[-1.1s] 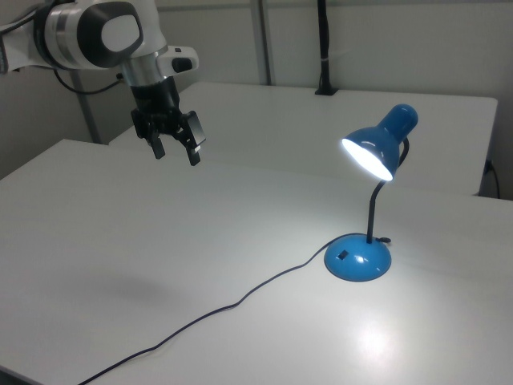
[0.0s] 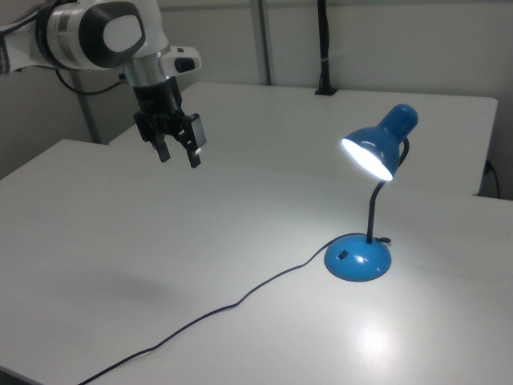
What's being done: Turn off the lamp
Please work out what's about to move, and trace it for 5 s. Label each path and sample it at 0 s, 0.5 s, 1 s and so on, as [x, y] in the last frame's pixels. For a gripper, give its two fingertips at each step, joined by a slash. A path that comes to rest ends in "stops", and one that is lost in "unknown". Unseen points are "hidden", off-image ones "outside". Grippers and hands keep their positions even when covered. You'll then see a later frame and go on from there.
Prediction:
gripper: [197, 165]/[168, 161] [185, 167]/[182, 167] [190, 170]/[190, 170] [247, 187]/[247, 187] [298, 226]/[298, 226] [323, 245]/[323, 244] [333, 246]/[333, 246] [344, 249]/[343, 249] [345, 254]/[345, 253] [345, 255]/[345, 254] [340, 262]/[340, 261]

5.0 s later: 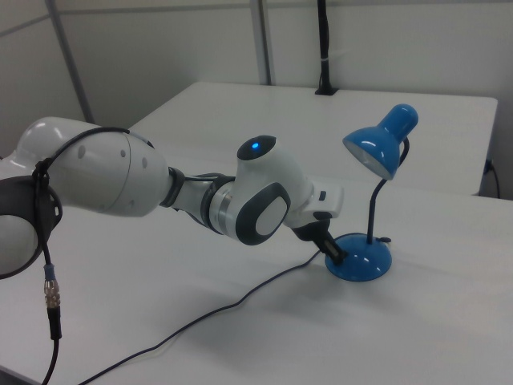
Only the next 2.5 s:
gripper: [340, 262]/[340, 262] [322, 277]/[322, 277] [238, 220]/[237, 220] [174, 179]/[174, 179] [174, 171]/[158, 169] [190, 161]/[157, 157]

